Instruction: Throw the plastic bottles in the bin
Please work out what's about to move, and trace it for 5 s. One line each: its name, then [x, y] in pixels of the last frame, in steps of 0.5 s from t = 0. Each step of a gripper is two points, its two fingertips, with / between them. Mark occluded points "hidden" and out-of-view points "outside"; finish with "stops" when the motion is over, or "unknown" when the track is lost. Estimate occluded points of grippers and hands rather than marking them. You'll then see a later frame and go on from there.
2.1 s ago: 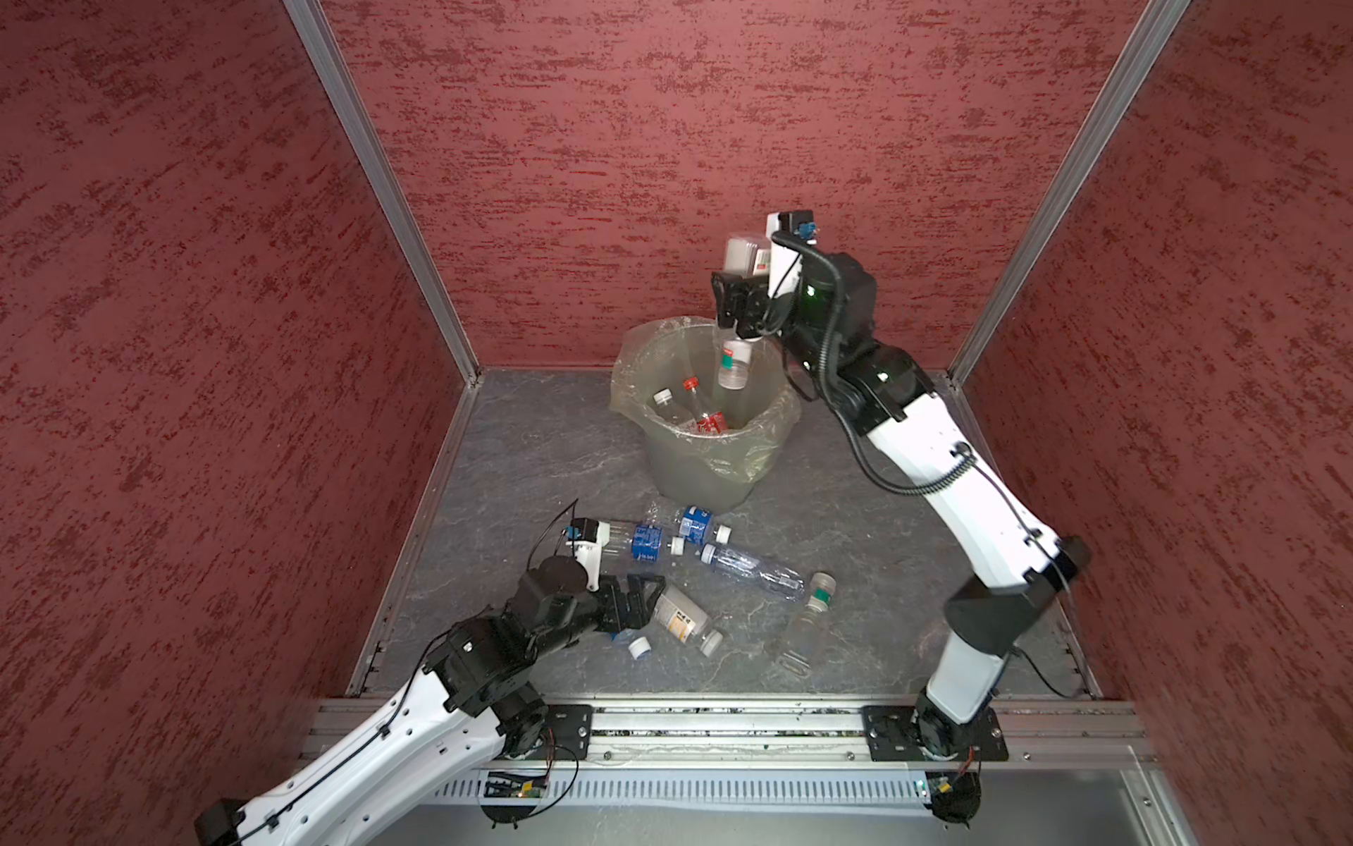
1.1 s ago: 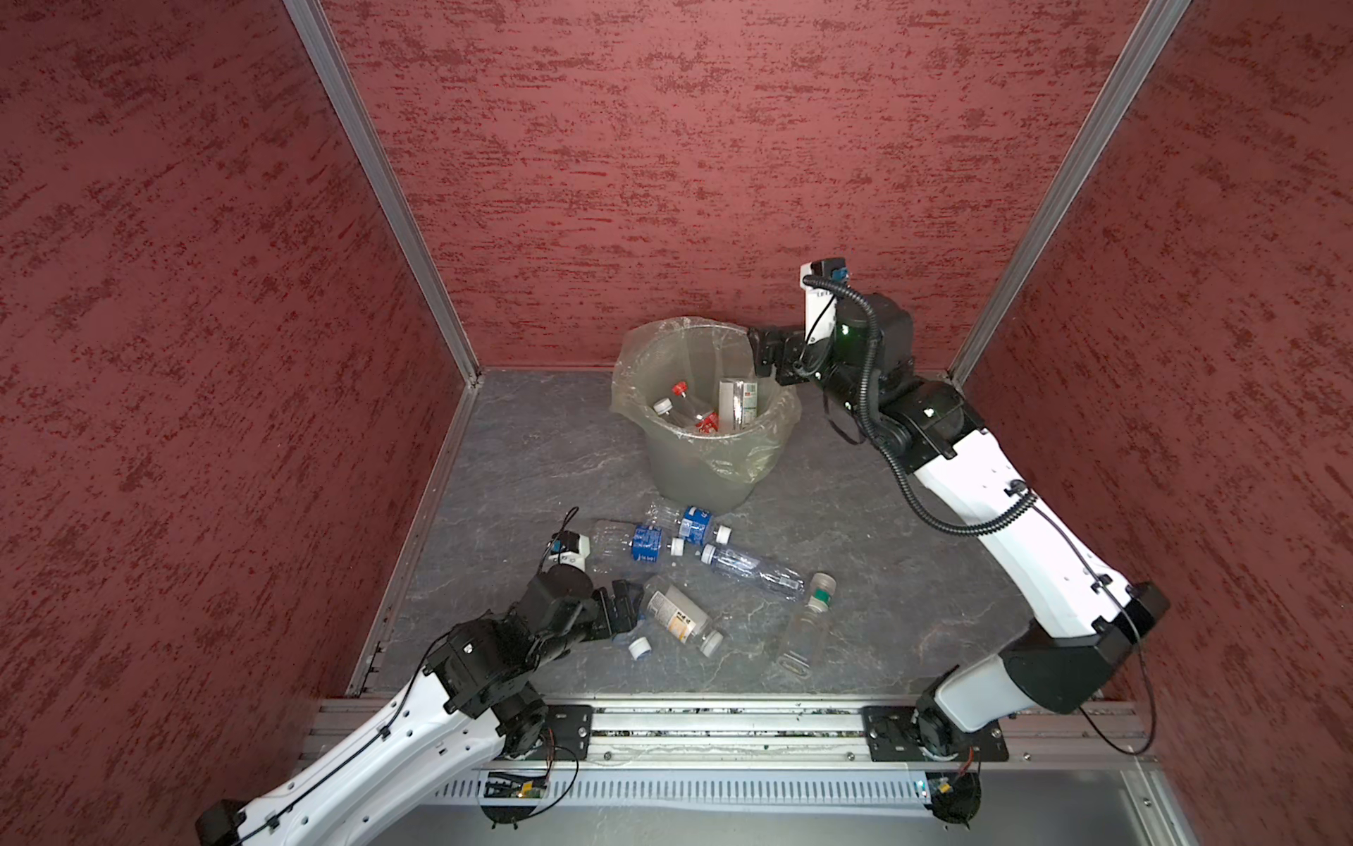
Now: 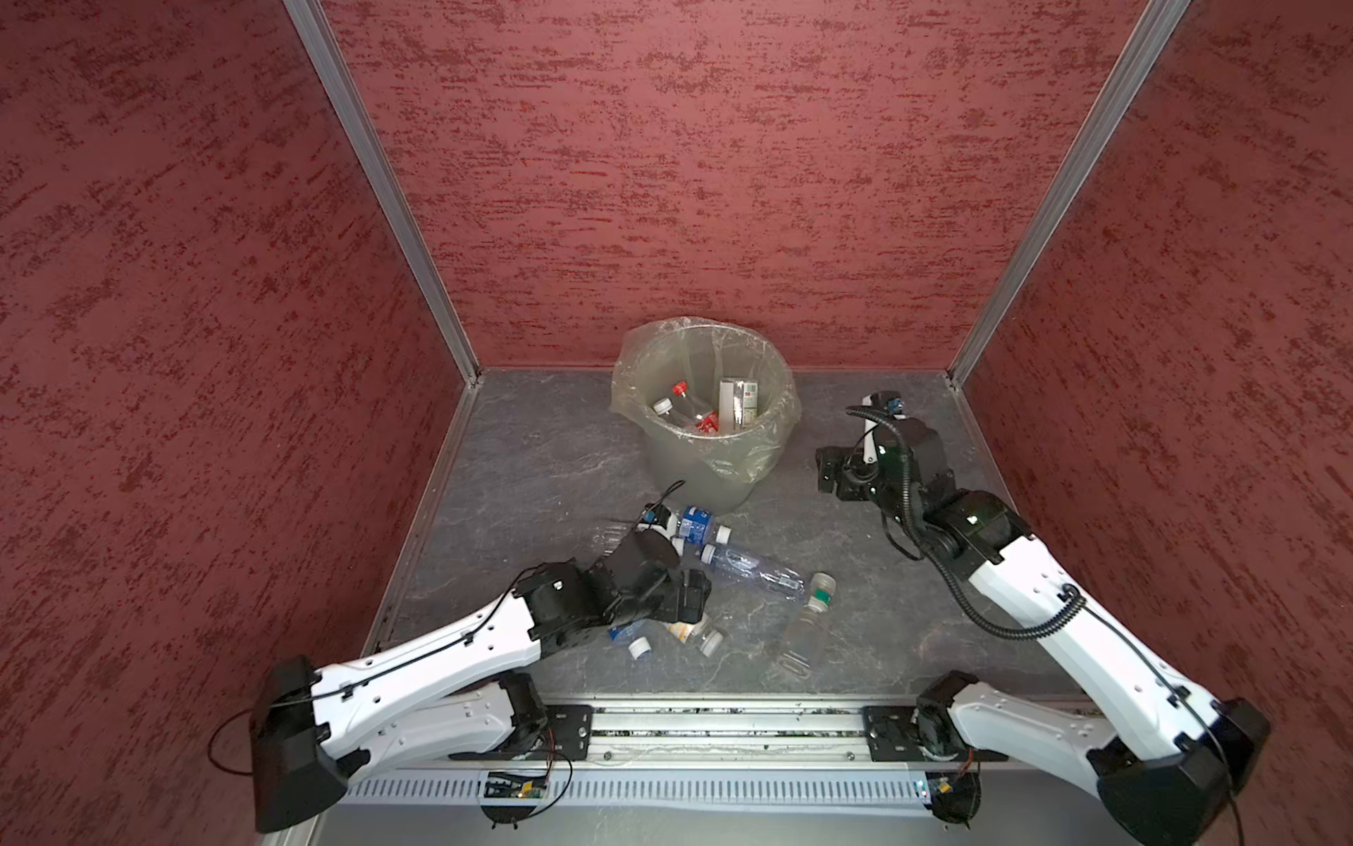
clear bottle with green neck label: [803, 626] [803, 626] [803, 626] [803, 626] [803, 626] [802, 626] [797, 624] [795, 622] hidden [779, 595] [724, 572]
robot's left gripper: [656, 578]/[709, 588] [708, 570]/[759, 588] [754, 587]/[805, 612] [786, 609]/[836, 640] [788, 619]/[832, 646] [784, 623]/[826, 648] [783, 628]/[820, 651] [783, 632]/[810, 651] [781, 622]/[808, 643] [756, 600]/[785, 619] [701, 588]/[734, 602]
robot's right gripper: [819, 453]/[874, 453] [848, 468]/[904, 476] [873, 475]/[927, 491] [875, 470]/[927, 488] [876, 470]/[927, 489] [878, 469]/[928, 488] [879, 468]/[929, 487] [880, 468]/[929, 487] [880, 469]/[928, 487] [879, 469]/[926, 487] [872, 474]/[917, 491]

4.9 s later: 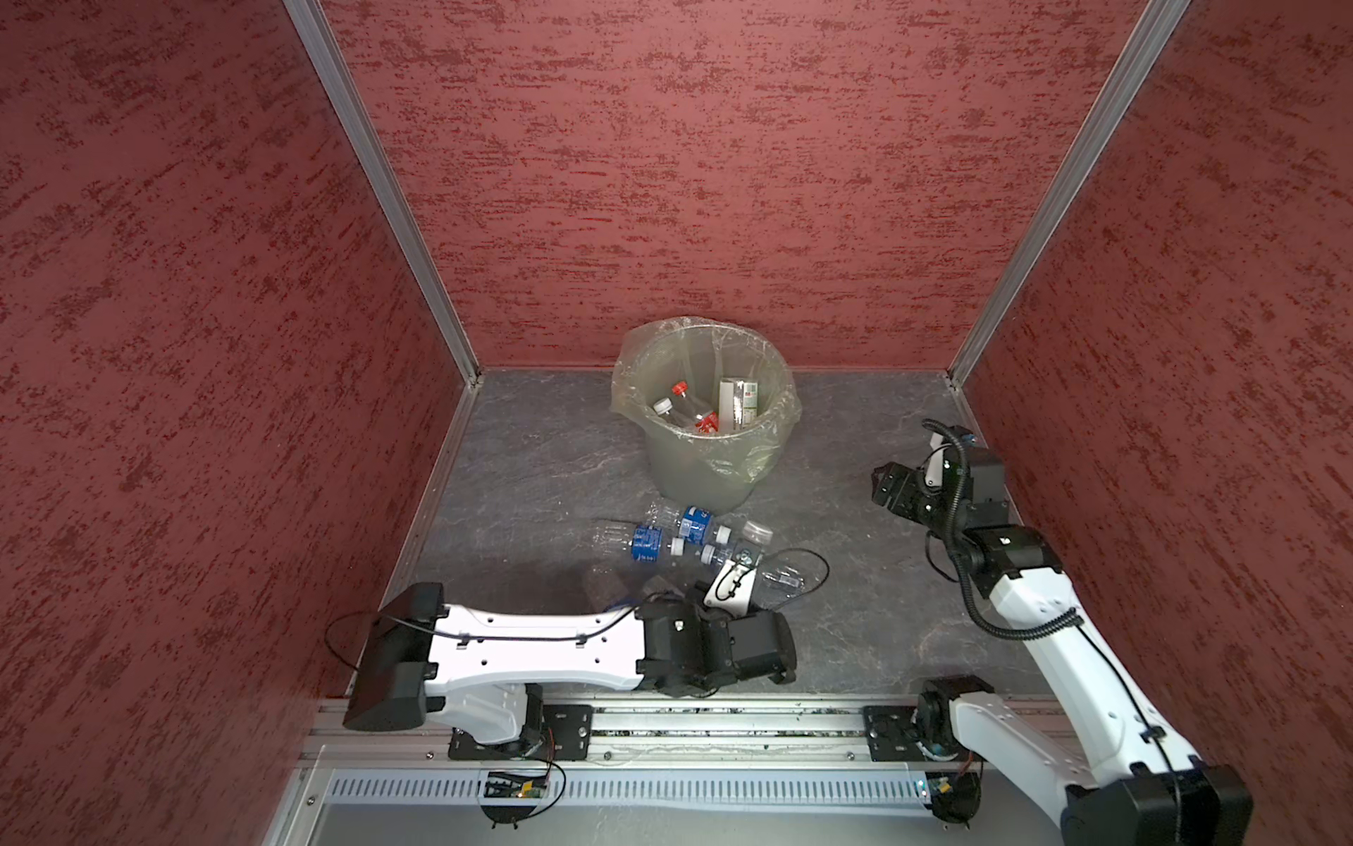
clear bottle with green neck label: [742, 573] [678, 542] [638, 486] [672, 368] [690, 403] [703, 402] stops
robot's left gripper: [716, 590]/[748, 605] [642, 585]/[679, 593] [624, 505]/[662, 511] [678, 321]/[735, 321] [653, 327]/[714, 327] [630, 375]/[689, 376] [594, 415]/[653, 412] [567, 466]/[624, 458] [567, 535]/[619, 522] [579, 569]/[625, 552] [582, 580]/[627, 559]
robot's right gripper: [874, 472]/[920, 490] [868, 473]/[911, 489] [868, 472]/[911, 488] [870, 470]/[913, 486] [860, 473]/[901, 487] [818, 499]/[858, 502] [773, 535]/[811, 525] [751, 556]/[786, 537] [744, 562]/[779, 540] [740, 578]/[774, 553] [737, 583]/[770, 556]

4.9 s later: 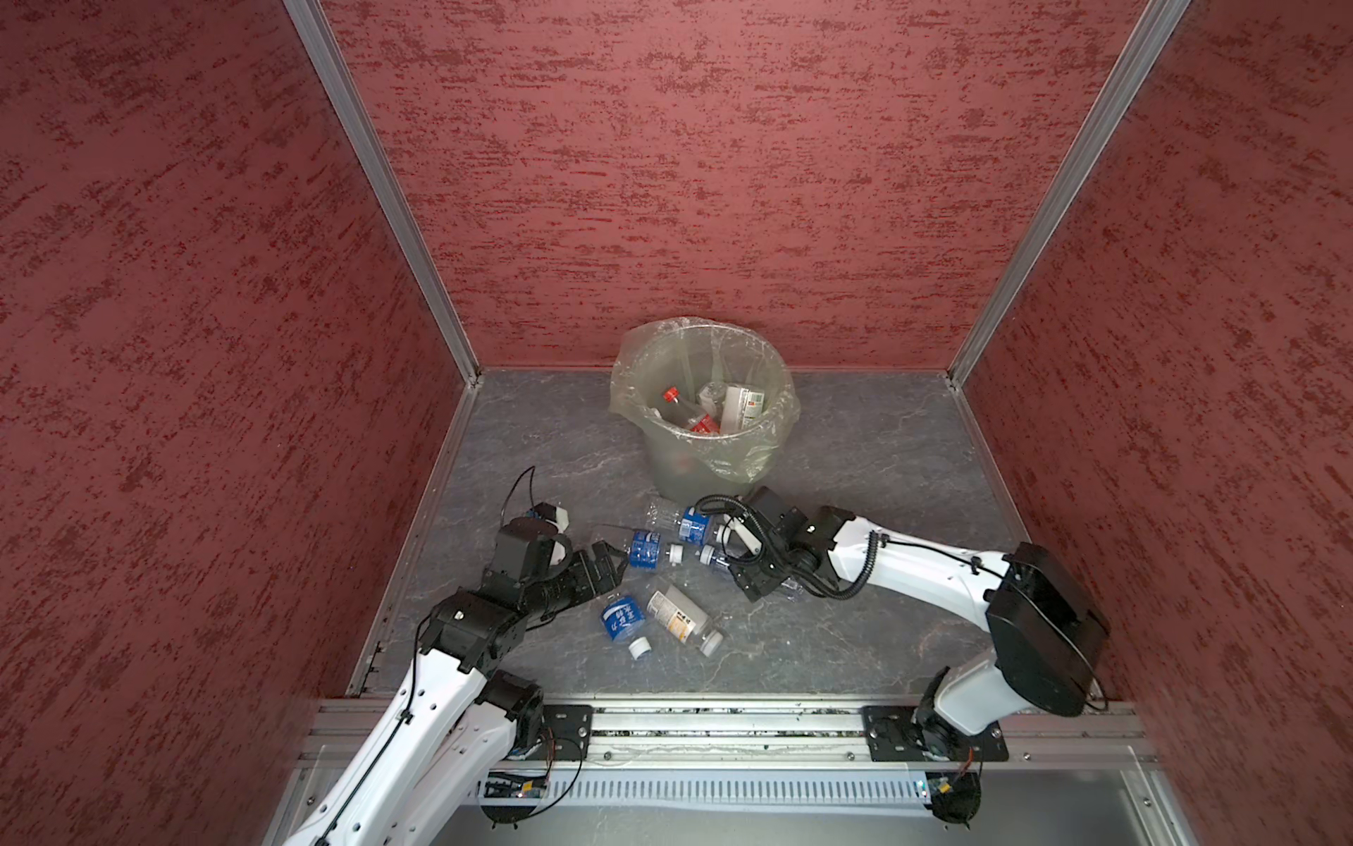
slim bluish clear bottle: [753, 571] [748, 575] [748, 578] [747, 581] [744, 584] [743, 585] [745, 583] [751, 577] [773, 552] [803, 510] [797, 450]
robot's left gripper: [582, 580]/[627, 559] [585, 580]/[629, 559] [587, 584]/[629, 562] [588, 587]/[631, 564] [588, 588]/[631, 565] [589, 587]/[632, 565] [589, 588]/[632, 565] [591, 590]/[634, 567] [607, 589]/[652, 573] [620, 581]/[667, 570] [621, 578]/[669, 569]
robot's right gripper: [737, 583]/[770, 556] [738, 587]/[767, 562] [733, 589]/[761, 563] [731, 593]/[756, 568] [731, 595]/[753, 571] [734, 599]/[755, 575] [737, 594]/[753, 575] [736, 587]/[753, 568] [746, 564]/[765, 547] [784, 531]/[808, 516] [773, 463]/[803, 450]

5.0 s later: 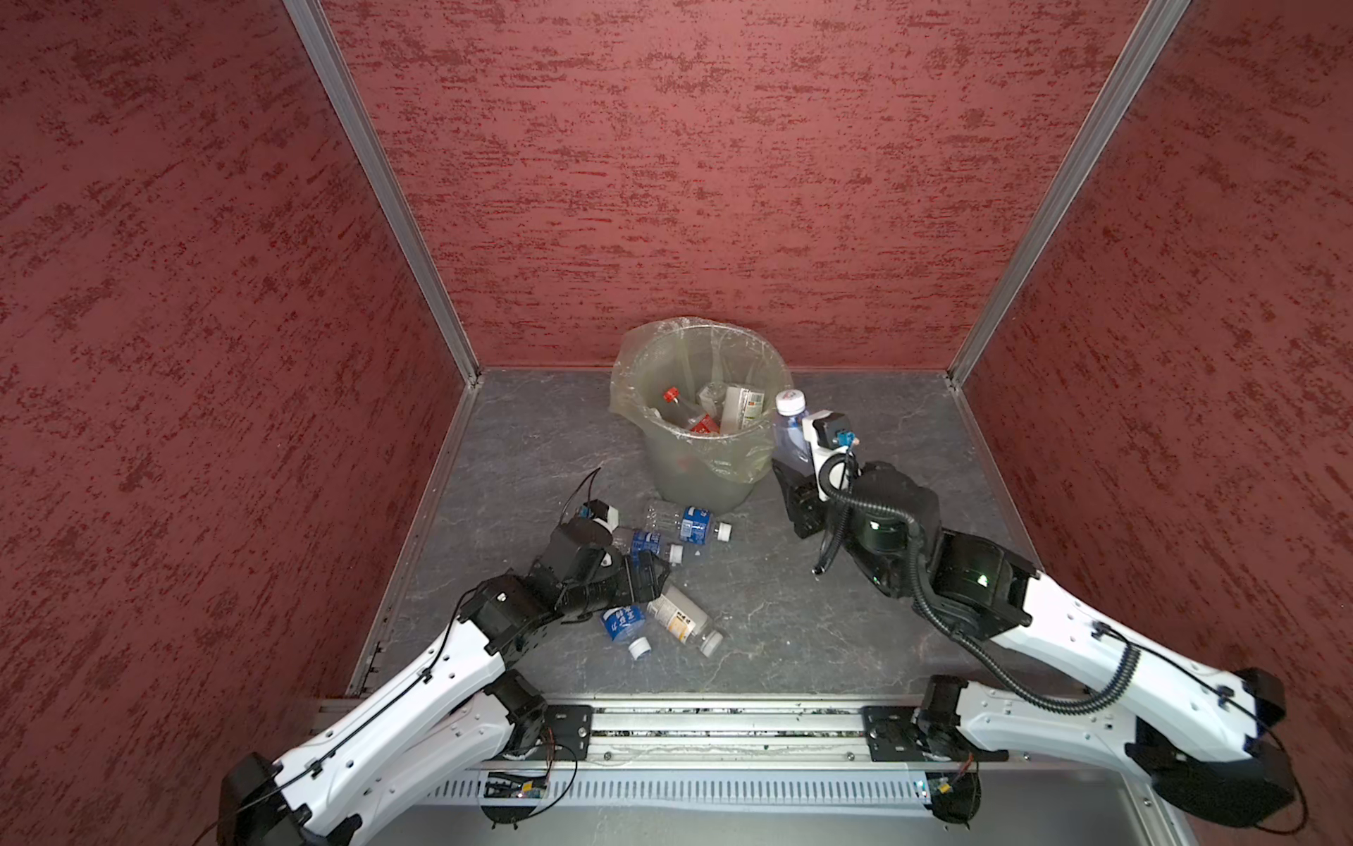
slim bluish clear bottle: [797, 450] [737, 386] [683, 406] [695, 418] stops
robot's left gripper: [621, 578]/[669, 569] [605, 599]/[653, 587] [596, 605]/[646, 591] [583, 607]/[635, 586] [585, 608]/[636, 585] [588, 609]/[629, 589] [591, 617]/[631, 597] stops
robot's right gripper: [773, 463]/[803, 450] [704, 306]/[765, 291] [721, 306]/[784, 290] [746, 371]/[798, 355] [775, 424]/[813, 414] [794, 448]/[829, 439] stops

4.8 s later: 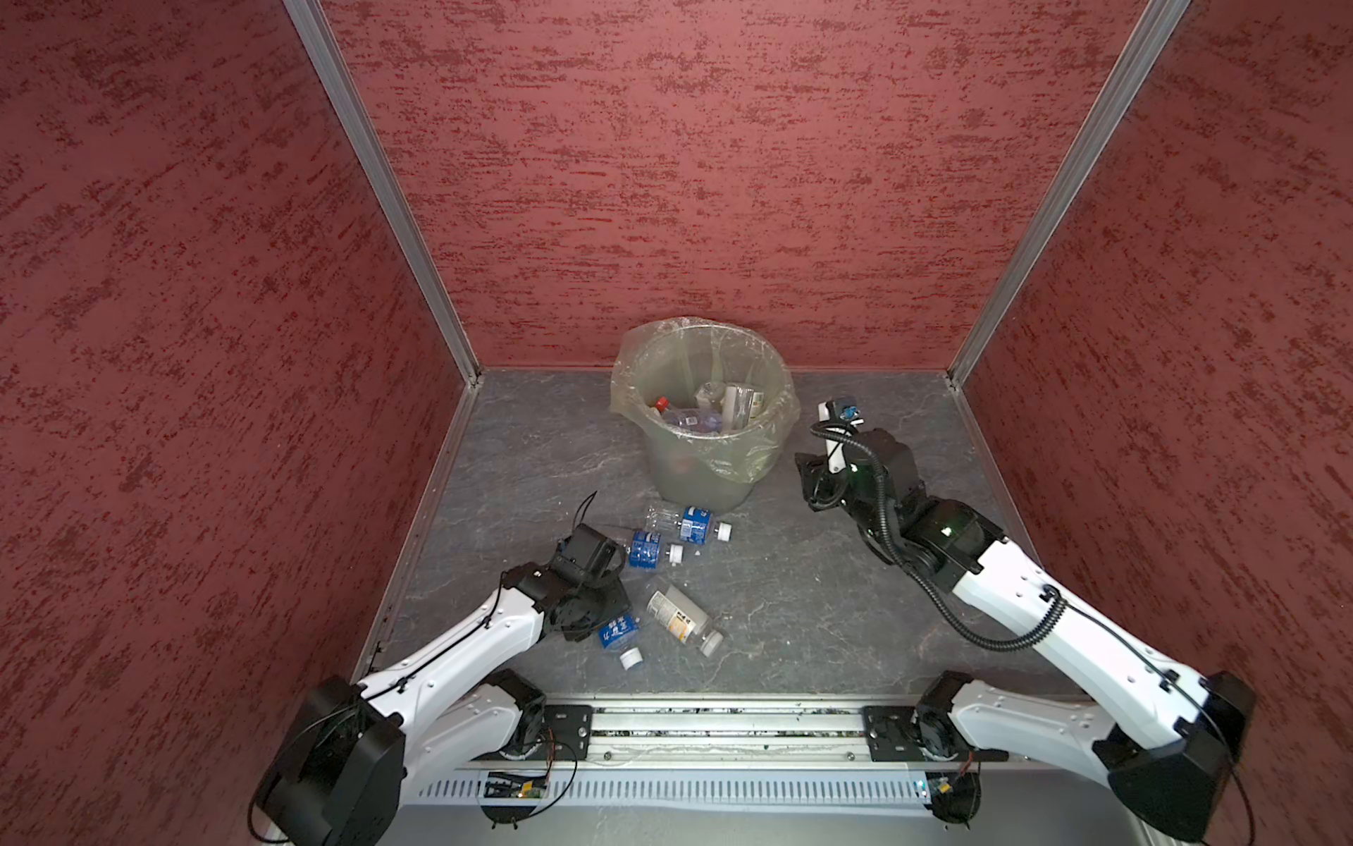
clear bottle with blue label: [611, 622] [606, 616] [603, 608] [597, 583] [623, 501] [700, 397] [713, 386] [702, 393] [688, 397] stops
robot's left gripper: [600, 619]/[628, 602] [595, 611]/[622, 594] [593, 595]/[618, 582] [585, 570]/[612, 562] [606, 493]/[639, 491] [657, 281]/[711, 271] [639, 318]/[693, 309] [614, 376]/[667, 369] [587, 429]/[638, 421] [576, 473]/[625, 460] [573, 502]/[618, 484]
robot's right gripper: [798, 456]/[829, 449] [798, 456]/[829, 449] [798, 461]/[828, 454] [798, 467]/[827, 460] [802, 468]/[832, 462] [808, 468]/[839, 463] [802, 484]/[837, 476] [757, 524]/[793, 507] [732, 540]/[769, 518] [703, 563]/[739, 534] [679, 589]/[713, 555]

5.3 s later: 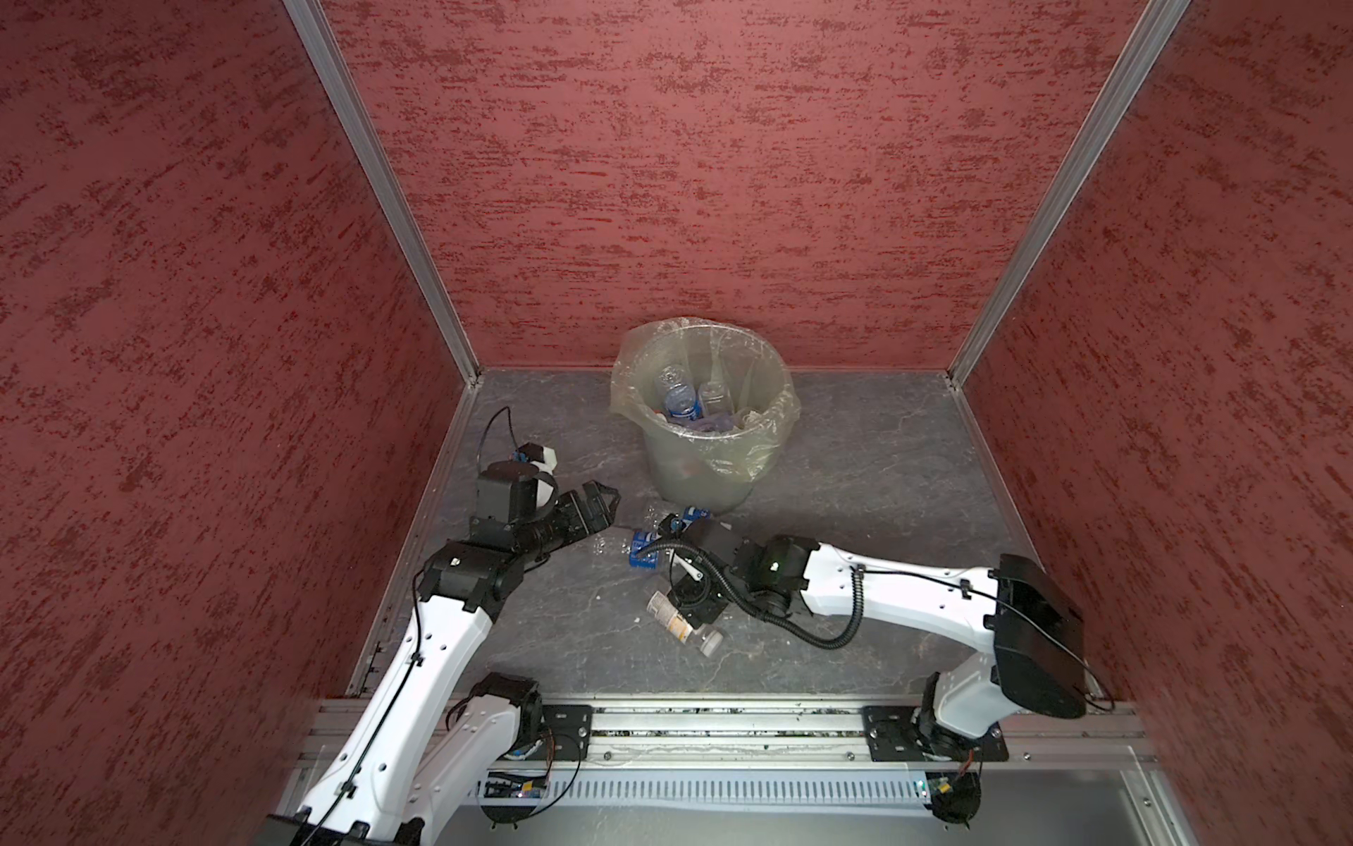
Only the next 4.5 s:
bottle with white and yellow label: [683, 618] [683, 618] [683, 618] [683, 618] [687, 611] [693, 604] [699, 596] [724, 568] [754, 535] [785, 502]
robot's left gripper: [573, 515]/[617, 495] [573, 518]/[616, 497] [574, 521]/[617, 499] [576, 526]/[619, 504] [578, 527]/[621, 504] [579, 527]/[621, 504] [584, 528]/[626, 507] [613, 539]/[660, 529] [630, 545]/[680, 547] [636, 550]/[688, 557]
robot's right gripper: [672, 603]/[703, 568] [665, 619]/[691, 587] [666, 625]/[690, 596] [663, 626]/[686, 600] [663, 631]/[686, 604] [667, 631]/[688, 606] [676, 606]/[699, 581] [714, 570]/[741, 548] [756, 542]/[786, 525] [766, 515]/[800, 501]

